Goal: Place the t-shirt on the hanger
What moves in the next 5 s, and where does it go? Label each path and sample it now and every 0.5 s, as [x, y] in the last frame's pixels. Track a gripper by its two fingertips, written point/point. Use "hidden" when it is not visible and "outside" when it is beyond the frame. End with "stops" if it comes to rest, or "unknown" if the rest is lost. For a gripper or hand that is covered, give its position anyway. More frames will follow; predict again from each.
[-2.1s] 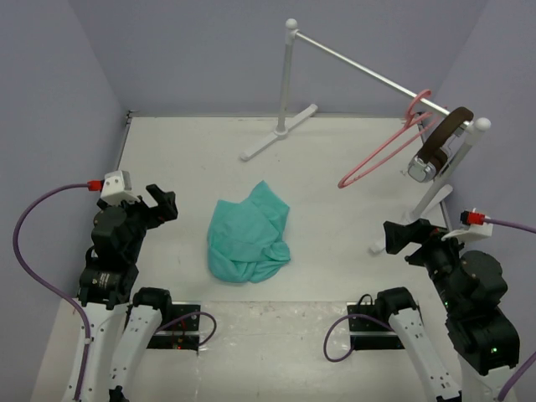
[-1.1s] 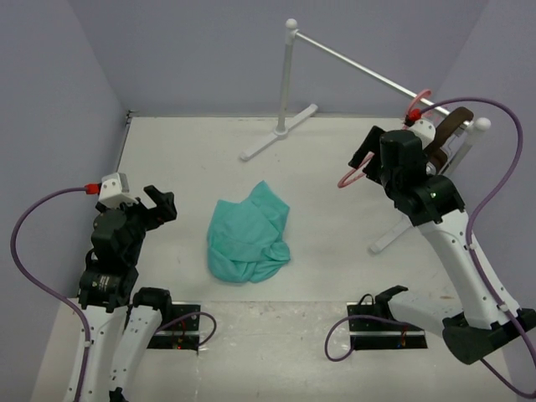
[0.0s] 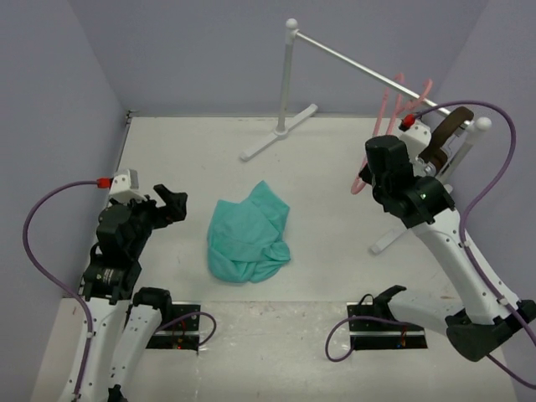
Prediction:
teal t-shirt: [249, 237] [249, 237] [249, 237] [249, 235] [249, 235] [250, 235] [254, 233] [264, 231] [265, 232] [264, 230] [263, 225]
pink hanger: [387, 132] [372, 147] [339, 182] [329, 193] [332, 193] [332, 195] [339, 196] [369, 194] [352, 196] [333, 203] [323, 214]
robot's left gripper: [156, 200]/[185, 194] [191, 219]/[217, 214] [226, 241]/[226, 241] [236, 208]/[236, 208] [217, 220]/[248, 220] [219, 236]/[219, 236] [277, 183]/[277, 183] [287, 208]/[311, 220] [254, 199]/[268, 205] [252, 202]/[266, 210] [262, 193]/[262, 193]
robot's right gripper: [374, 164]/[375, 165] [367, 195]/[368, 195] [354, 227]/[355, 227] [356, 231]/[357, 231] [360, 231]/[361, 231] [357, 232]/[358, 232] [365, 232]/[366, 232] [385, 233]/[386, 233] [369, 233]/[370, 233] [358, 232]/[359, 232] [348, 247]/[348, 247]

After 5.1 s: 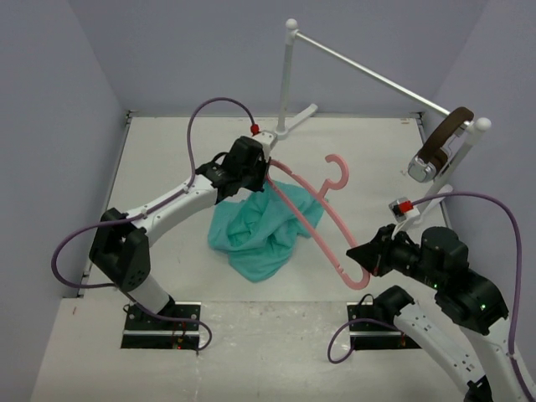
teal t-shirt: [263, 224] [259, 212] [247, 208] [228, 206] [219, 220] [242, 209] [264, 201] [266, 205] [265, 207] [254, 210] [234, 214]
pink hanger: [321, 216] [311, 230] [297, 210] [273, 192] [283, 197] [295, 192] [307, 195] [309, 202] [302, 203] [280, 211] [274, 205]
robot's left gripper: [263, 181]/[263, 181] [263, 164]/[263, 164] [247, 163]/[247, 163] [241, 150]/[241, 150] [249, 169]/[249, 169] [265, 174]/[265, 174] [248, 147]/[248, 147] [257, 150]/[257, 150] [253, 166]/[253, 166] [232, 163]/[232, 163] [250, 165]/[250, 165]
robot's right gripper: [348, 250]/[349, 250] [342, 261]/[343, 260] [346, 226]/[347, 226] [304, 218]/[305, 217] [321, 217]/[322, 217] [324, 216]/[324, 215] [344, 216]/[345, 216] [346, 226]/[347, 225] [343, 221]/[344, 220] [322, 236]/[323, 235] [305, 226]/[306, 225]

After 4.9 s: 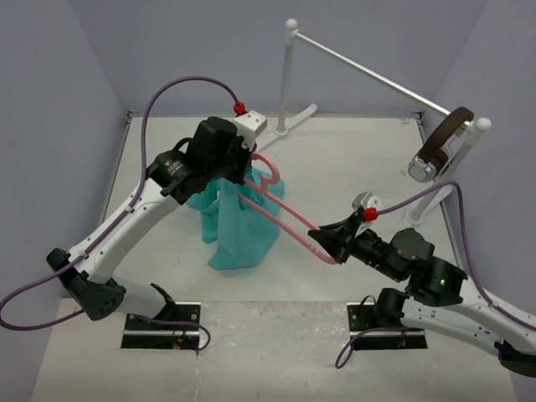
teal t-shirt: [236, 214] [230, 215] [254, 200] [260, 189] [268, 187] [261, 214] [262, 222] [263, 222] [259, 220] [259, 220] [268, 220]
pink hanger: [275, 207] [274, 198] [287, 176] [293, 167] [298, 174] [282, 202] [279, 205] [273, 193] [264, 184] stops
robot's left gripper: [252, 168]/[252, 168] [262, 169]/[262, 169] [291, 181]/[291, 181] [250, 149]/[277, 178] [242, 128]/[260, 169] [269, 165]/[269, 200] [260, 200]/[260, 201] [252, 198]/[252, 199] [247, 187]/[247, 188] [249, 187]/[249, 188] [244, 193]/[244, 194]
robot's right gripper: [309, 230]/[310, 229] [303, 221]/[304, 220] [311, 211]/[311, 211] [328, 201]/[329, 201] [334, 217]/[334, 216] [320, 229]/[320, 228] [319, 233]/[320, 232] [327, 221]/[352, 203] [303, 221]/[324, 222] [280, 221]/[293, 223] [340, 197]/[340, 197]

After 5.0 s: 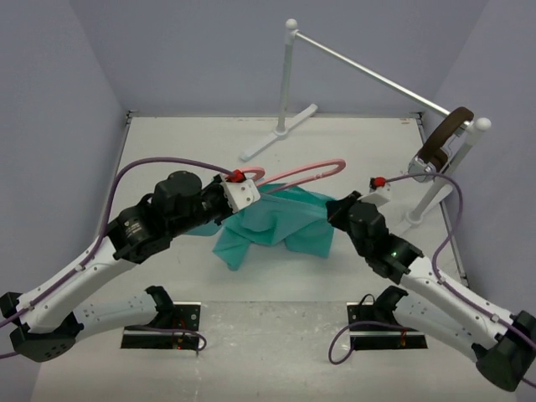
teal t-shirt: [266, 220] [291, 217] [300, 224] [293, 224] [306, 232] [309, 239] [319, 238] [321, 235] [322, 234] [324, 237] [326, 239]
pink hanger: [265, 188] [268, 197] [279, 201] [293, 196] [315, 215] [314, 224] [333, 226] [336, 221] [338, 221] [337, 223] [337, 225]
robot's left gripper: [244, 190]/[244, 191] [246, 199]/[247, 200] [272, 201]/[272, 202] [284, 193]/[284, 194] [308, 210]/[307, 211] [305, 216]/[304, 220] [262, 172]/[266, 190] [256, 164]/[256, 164] [232, 145]/[232, 145] [256, 152]/[262, 183] [265, 174]/[265, 175]
robot's right gripper: [328, 203]/[329, 204] [365, 177]/[366, 177] [340, 186]/[345, 185] [346, 205]/[368, 197] [324, 213]/[339, 198] [325, 199]/[325, 198] [355, 201]/[356, 200] [363, 200]/[364, 200] [370, 204]/[370, 203] [362, 200]/[363, 199] [361, 204]/[362, 203]

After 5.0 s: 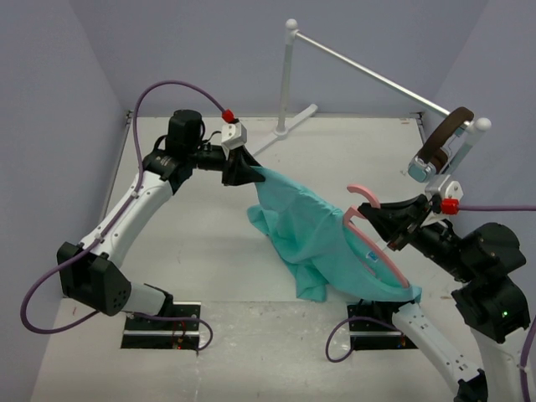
teal t-shirt: [326, 239] [326, 239] [322, 235] [319, 235] [321, 246] [321, 248] [321, 246] [320, 244] [319, 241] [320, 237] [323, 228]
pink hanger: [337, 225] [337, 225] [335, 219] [330, 218] [318, 222] [319, 222] [323, 219] [323, 218] [323, 218] [327, 217] [339, 200]
robot's left gripper: [264, 171]/[265, 178] [263, 175]/[263, 175] [254, 155]/[254, 155] [233, 139]/[233, 139] [287, 170]/[289, 204] [300, 174]/[302, 201] [294, 176]/[304, 211] [296, 180]/[304, 193] [294, 177]/[294, 177] [282, 160]/[282, 160] [266, 152]/[292, 175]
robot's right gripper: [361, 204]/[362, 203] [361, 204]/[362, 203] [364, 200]/[365, 199] [354, 197]/[355, 197] [339, 197]/[340, 197] [334, 197]/[335, 196] [342, 189]/[343, 189] [343, 189]/[344, 189] [344, 189]/[345, 188] [344, 196]/[345, 195] [352, 189]/[353, 189]

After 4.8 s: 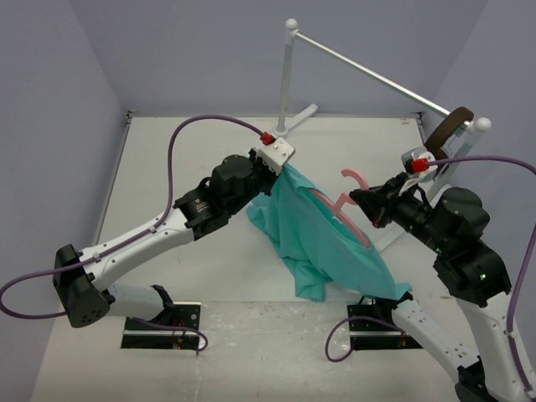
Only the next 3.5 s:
teal t-shirt: [321, 236] [326, 211] [327, 195] [326, 194] [331, 193] [332, 193] stops
pink hanger: [333, 217] [349, 167] [363, 126] [378, 113] [380, 123] [377, 133] stops
robot's left gripper: [280, 162]/[281, 163] [249, 132]/[281, 154] [192, 155]/[228, 168] [189, 206]/[220, 221] [198, 213]/[227, 230] [197, 212]/[225, 228] [159, 204]/[192, 204] [139, 206]/[173, 201]
robot's right gripper: [352, 191]/[353, 191] [353, 176]/[354, 176] [384, 95]/[385, 95] [391, 88]/[392, 89] [391, 97]/[393, 97] [379, 101]/[395, 106] [362, 122]/[399, 131] [385, 208]/[420, 211]

